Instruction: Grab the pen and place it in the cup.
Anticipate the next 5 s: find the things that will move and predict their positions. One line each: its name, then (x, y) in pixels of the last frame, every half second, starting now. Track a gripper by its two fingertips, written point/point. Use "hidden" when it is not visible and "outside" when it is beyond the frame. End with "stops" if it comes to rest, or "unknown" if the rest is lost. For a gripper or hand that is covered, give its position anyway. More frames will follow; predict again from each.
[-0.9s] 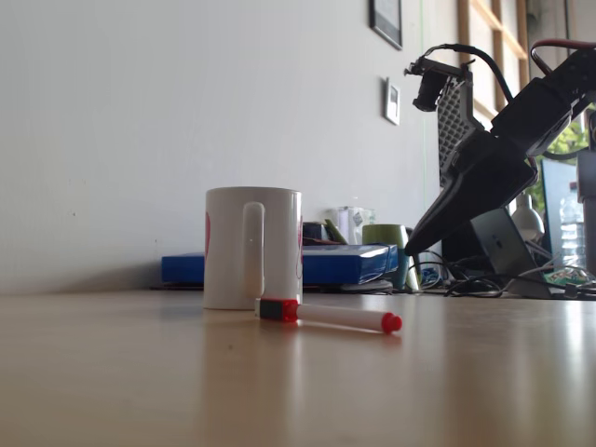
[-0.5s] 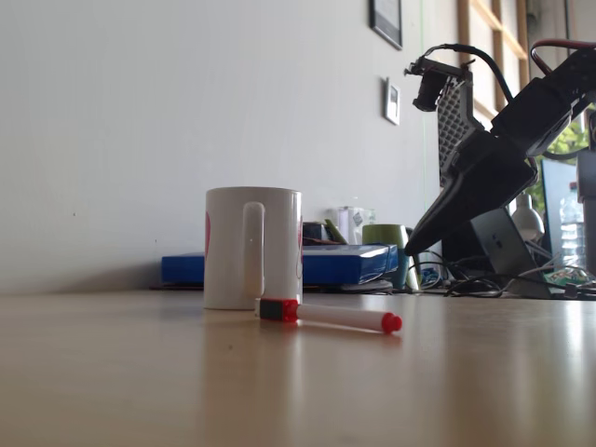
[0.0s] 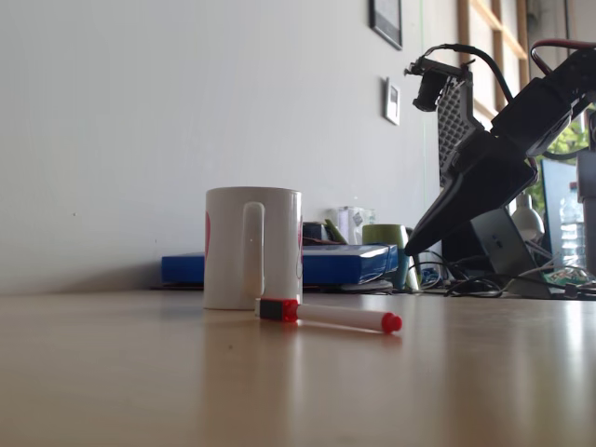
gripper: (386, 240)/(386, 240) (386, 240)/(386, 240) (386, 240)/(386, 240) (386, 240)/(386, 240) (386, 240)/(386, 240) (385, 243)/(399, 230) (366, 236)/(347, 219) (396, 241)/(321, 252) (291, 273)/(213, 276) (342, 305)/(259, 325) (324, 334)/(240, 345)

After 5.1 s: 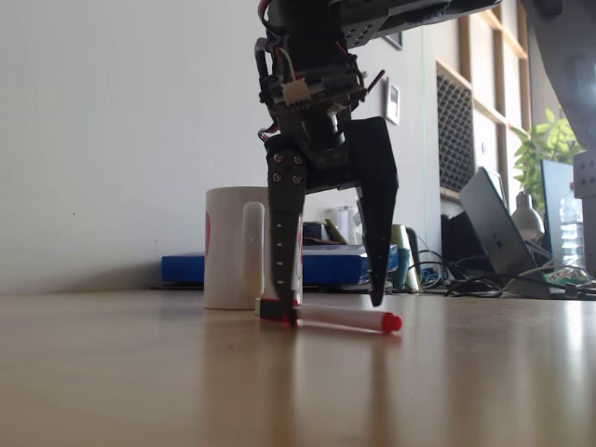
white marker pen with red cap: (327, 316) (375, 312) (375, 312) (347, 267) (295, 144) (244, 67) (237, 95) (249, 129) (261, 175) (262, 209) (259, 226)
gripper: (325, 336)/(254, 346) (333, 340)/(319, 342) (333, 339)/(323, 341) (314, 302)/(305, 303) (268, 144)/(262, 142) (225, 61)/(226, 59) (225, 76)/(229, 78) (238, 106)/(243, 107) (250, 147)/(255, 148) (251, 185)/(256, 186) (252, 199)/(256, 200)

